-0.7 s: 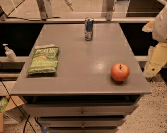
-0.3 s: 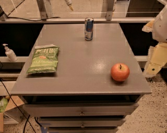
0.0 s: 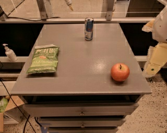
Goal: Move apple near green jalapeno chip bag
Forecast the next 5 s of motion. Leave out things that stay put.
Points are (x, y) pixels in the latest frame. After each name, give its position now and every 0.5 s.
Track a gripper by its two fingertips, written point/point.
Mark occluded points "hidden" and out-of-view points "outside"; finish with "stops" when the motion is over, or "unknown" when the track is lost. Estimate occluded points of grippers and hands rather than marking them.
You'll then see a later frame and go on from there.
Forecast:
red apple: (120, 72) (120, 72) (120, 72) (120, 72) (120, 71) (115, 67) (107, 55) (100, 49) (91, 52) (80, 54) (73, 55)
robot gripper: (146, 76)/(142, 29) (136, 79)/(133, 36) (128, 83)/(127, 44) (122, 84)/(122, 53) (116, 79)/(116, 64) (112, 75)/(112, 59) (105, 63)/(104, 46) (98, 57)/(96, 39) (89, 61)/(88, 43) (79, 62)/(77, 46) (71, 62)/(69, 47)

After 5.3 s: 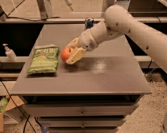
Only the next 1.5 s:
red apple: (69, 55) (64, 56) (61, 55) (59, 55)
robot gripper: (67, 62)/(65, 48) (63, 63)/(61, 49) (60, 62)/(58, 48) (58, 61)/(56, 47)

